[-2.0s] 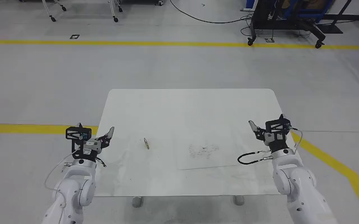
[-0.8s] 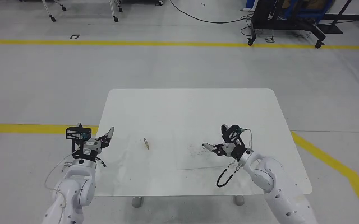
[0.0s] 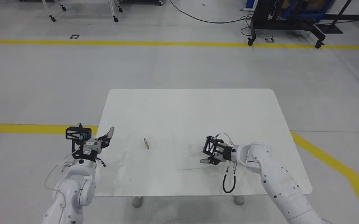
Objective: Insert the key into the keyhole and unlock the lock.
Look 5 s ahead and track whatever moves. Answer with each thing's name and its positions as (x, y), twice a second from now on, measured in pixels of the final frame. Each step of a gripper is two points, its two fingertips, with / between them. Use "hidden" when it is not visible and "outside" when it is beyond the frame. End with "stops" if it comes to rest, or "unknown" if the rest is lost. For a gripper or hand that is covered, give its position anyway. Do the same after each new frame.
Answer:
small silver key: (204, 148) hidden hidden hidden hidden (200, 137) (200, 137) (200, 137) (191, 134) (184, 131) (182, 130)
robot's left gripper: (81, 125)/(117, 129) (81, 124)/(117, 129) (81, 125)/(117, 129) (81, 125)/(117, 129) (81, 125)/(117, 129) (81, 125)/(117, 129) (108, 123)/(133, 135) (165, 119)/(163, 129) (170, 122)/(164, 137) (174, 127)/(172, 133) (177, 130)/(176, 134)
robot's right gripper: (201, 164)/(209, 137) (201, 153)/(203, 146) (202, 150)/(202, 149) (204, 143)/(204, 143) (204, 144)/(204, 143) (200, 136)/(200, 135) (200, 135)/(200, 135) (200, 135)/(200, 135) (193, 134)/(193, 134) (185, 127)/(185, 127) (184, 127)/(184, 127)

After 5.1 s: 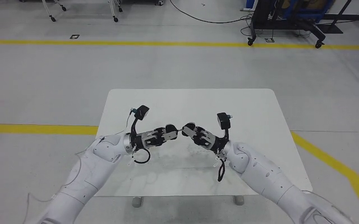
small silver key: (181, 130) (180, 130) (179, 131) (177, 129) (175, 127) (179, 135) (183, 143) (185, 146) (185, 146) (185, 146) (208, 130)
robot's left gripper: (178, 131)/(177, 135) (176, 128)/(175, 133) (177, 130)/(176, 134) (177, 133)/(177, 133) (172, 126)/(172, 127) (173, 131)/(173, 131) (182, 146)/(182, 147) (182, 147)/(182, 147) (182, 147)/(182, 147) (181, 144)/(182, 147) (145, 116)/(160, 133)
robot's right gripper: (183, 128)/(183, 127) (185, 125)/(185, 124) (180, 130)/(180, 130) (179, 131)/(179, 130) (183, 139)/(181, 125) (183, 150)/(186, 130) (191, 159)/(191, 141) (186, 152)/(187, 143) (185, 148)/(185, 145) (185, 147)/(185, 146) (211, 133)/(211, 133)

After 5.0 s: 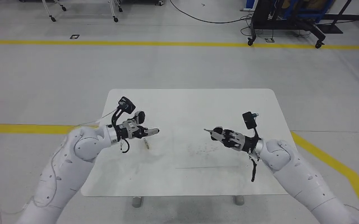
small silver key: (208, 130) (221, 127) (223, 127) (223, 127) (223, 127) (223, 127) (223, 127) (223, 127) (223, 127) (223, 127) (215, 123)
brass padlock: (146, 144) (146, 144) (146, 144) (146, 144) (146, 144) (146, 143) (146, 143) (147, 142) (149, 141) (154, 136) (158, 133)
robot's left gripper: (145, 116)/(160, 133) (124, 142)/(154, 157) (130, 144)/(157, 150) (141, 142)/(154, 144) (146, 142)/(148, 143) (149, 142)/(150, 142) (150, 143)/(150, 143) (148, 141)/(152, 142) (150, 140)/(150, 140) (154, 131)/(154, 131) (165, 126)/(165, 126)
robot's right gripper: (211, 133)/(211, 133) (225, 129)/(225, 129) (225, 129)/(225, 129) (225, 129)/(225, 129) (225, 129)/(225, 129) (225, 129)/(225, 129) (225, 129)/(225, 129) (225, 129)/(225, 129) (225, 129)/(225, 129) (225, 129)/(225, 129) (210, 126)/(210, 125)

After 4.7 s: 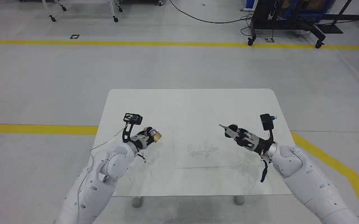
small silver key: (223, 127) (210, 121) (195, 118) (184, 118) (179, 121) (176, 124) (176, 121) (176, 118) (176, 116) (177, 116) (174, 115)
brass padlock: (155, 135) (161, 132) (160, 128) (161, 120) (168, 112) (168, 111) stops
robot's left gripper: (155, 131)/(155, 131) (168, 123)/(168, 123) (162, 121)/(162, 121) (164, 118)/(164, 118) (172, 109)/(172, 109) (167, 102)/(167, 102) (170, 103)/(170, 103) (171, 104)/(171, 104) (170, 104)/(170, 104) (172, 105)/(172, 105) (173, 106)/(173, 106)
robot's right gripper: (225, 129)/(225, 129) (207, 121)/(207, 120) (192, 121)/(192, 121) (187, 121)/(187, 121) (181, 122)/(181, 122) (178, 127)/(178, 127) (176, 123)/(176, 123) (177, 119)/(177, 119) (177, 117)/(177, 118) (177, 117)/(177, 117) (174, 116)/(174, 117)

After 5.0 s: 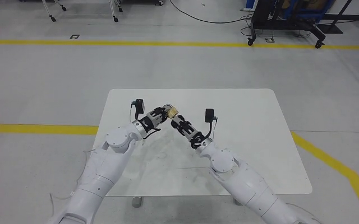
brass padlock: (171, 111) (170, 111) (171, 114) (173, 118) (171, 117) (171, 115) stops
robot's left gripper: (173, 106)/(173, 106) (171, 105)/(171, 105) (174, 111)/(174, 111) (176, 114)/(176, 114) (176, 113)/(176, 112) (175, 110)/(175, 110) (176, 109)/(176, 109) (176, 110)/(176, 109) (177, 106)/(177, 106) (173, 103)/(173, 103) (170, 101)/(170, 101)
robot's right gripper: (174, 116)/(174, 117) (176, 111)/(179, 122) (188, 105)/(183, 115) (186, 109)/(179, 116) (179, 114)/(179, 114) (179, 111)/(179, 112) (178, 116)/(175, 123) (177, 118)/(177, 118) (179, 115)/(179, 115) (179, 115)/(179, 116) (191, 107)/(180, 120)

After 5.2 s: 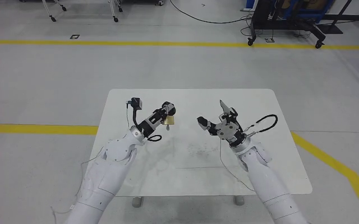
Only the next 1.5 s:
small silver key: (168, 127) (199, 150) (201, 148) (191, 146)
brass padlock: (168, 118) (195, 144) (197, 143) (192, 140)
robot's left gripper: (174, 104)/(174, 104) (197, 136)/(197, 136) (196, 137)/(196, 137) (178, 126)/(198, 127)
robot's right gripper: (223, 100)/(197, 120) (275, 108)/(231, 122) stops

